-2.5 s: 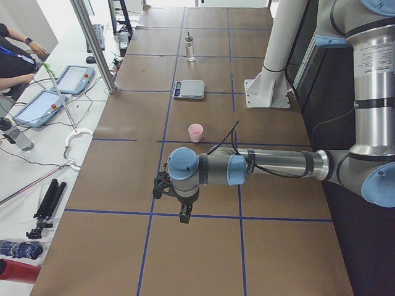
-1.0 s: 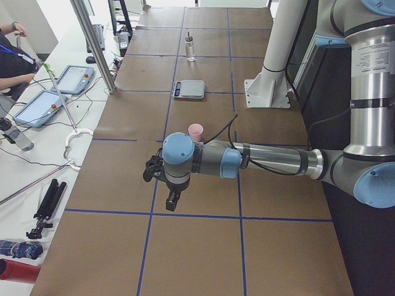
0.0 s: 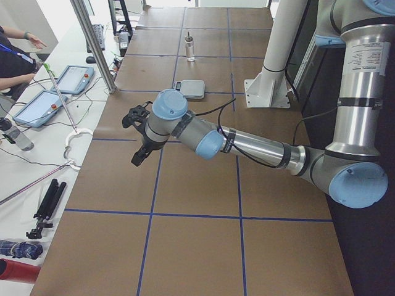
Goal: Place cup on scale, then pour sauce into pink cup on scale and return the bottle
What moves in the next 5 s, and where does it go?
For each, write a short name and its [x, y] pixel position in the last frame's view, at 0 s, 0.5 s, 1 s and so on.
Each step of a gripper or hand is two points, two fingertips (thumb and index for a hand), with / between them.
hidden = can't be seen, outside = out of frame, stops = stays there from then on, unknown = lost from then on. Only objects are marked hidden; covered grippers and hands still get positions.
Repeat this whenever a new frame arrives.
pink cup: hidden hidden [196, 133] [196, 133] [196, 133] [196, 133] [195, 123] [195, 103] [193, 86] [190, 77] [190, 79]
left gripper: [134, 165]/[137, 162] [156, 154]/[160, 152] [179, 144]/[182, 142] [191, 140]/[195, 137] [195, 140]/[198, 136] [198, 139]/[200, 135] [198, 128]/[199, 123] [196, 105]/[197, 101] [193, 87]/[194, 83] [189, 79]/[190, 75] [189, 80]/[190, 77]
hand on the left: [34, 74]/[36, 76] [34, 74]/[36, 76] [34, 74]/[36, 76] [34, 74]/[36, 76] [34, 74]/[36, 76] [34, 74]/[36, 76] [32, 77]/[34, 79] [28, 82]/[29, 86] [25, 86]/[25, 91] outside outside
hand on the right: [39, 47]/[46, 46] [38, 47]/[44, 47] [36, 47]/[42, 47] [31, 45]/[37, 45] [25, 41]/[30, 40] [26, 46]/[31, 46] [36, 60]/[39, 61] [38, 64]/[41, 64] stops

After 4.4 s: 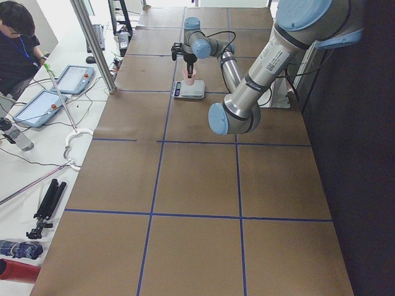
left gripper: [189, 78]/[190, 75] [189, 80]/[190, 76] [189, 82]/[191, 78] [189, 83]/[191, 80] [189, 84]/[190, 80] [175, 98]/[177, 94] [160, 116]/[162, 112] [151, 131]/[153, 127] [142, 146]/[144, 142] [148, 167]/[150, 164] [158, 191]/[160, 188]
right gripper: outside outside outside outside outside [194, 13]/[193, 10] [195, 19]/[194, 15] [196, 30]/[196, 25] [198, 42]/[198, 36] [199, 45]/[198, 39] [198, 46]/[197, 39]

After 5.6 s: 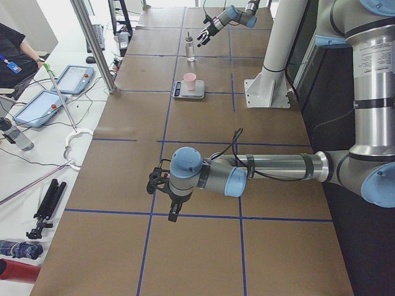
right gripper: [198, 47]/[197, 39] [196, 49]/[195, 42] [195, 51]/[194, 43] [194, 53]/[194, 45] [193, 54]/[193, 46] [192, 54]/[192, 45] [191, 53]/[190, 45] [188, 53]/[188, 46] [187, 53]/[187, 46] [186, 52]/[186, 47] [185, 50]/[185, 45]

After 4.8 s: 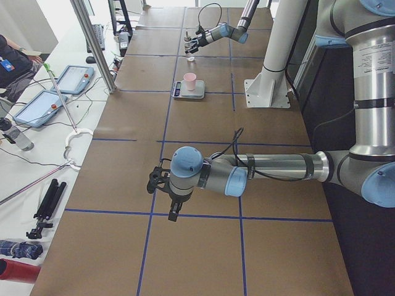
clear glass sauce bottle: [189, 47] [188, 43] [187, 39] [187, 37] [187, 37] [186, 37] [187, 41] [188, 44] [188, 49] [188, 53] [188, 56]
right gripper: [186, 52]/[186, 47] [184, 47]/[184, 42] [183, 42]/[183, 38] [183, 40]/[183, 35] [183, 41]/[183, 35] [183, 42]/[183, 34] [183, 46]/[183, 37] [184, 50]/[183, 40] [184, 54]/[183, 43] [185, 58]/[182, 47] [186, 61]/[182, 49]
hand on the right: [37, 61]/[42, 62] outside [26, 52]/[30, 52] stops

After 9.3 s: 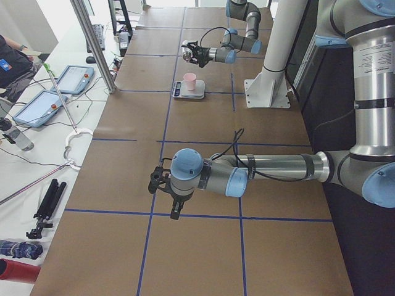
clear glass sauce bottle: [186, 53] [190, 54] [193, 55] [195, 54] [196, 51] [197, 49] stops
right gripper: [185, 57]/[181, 46] [187, 58]/[185, 48] [190, 60]/[188, 51] [191, 59]/[191, 50] [192, 56]/[191, 48] [193, 52]/[192, 46] stops

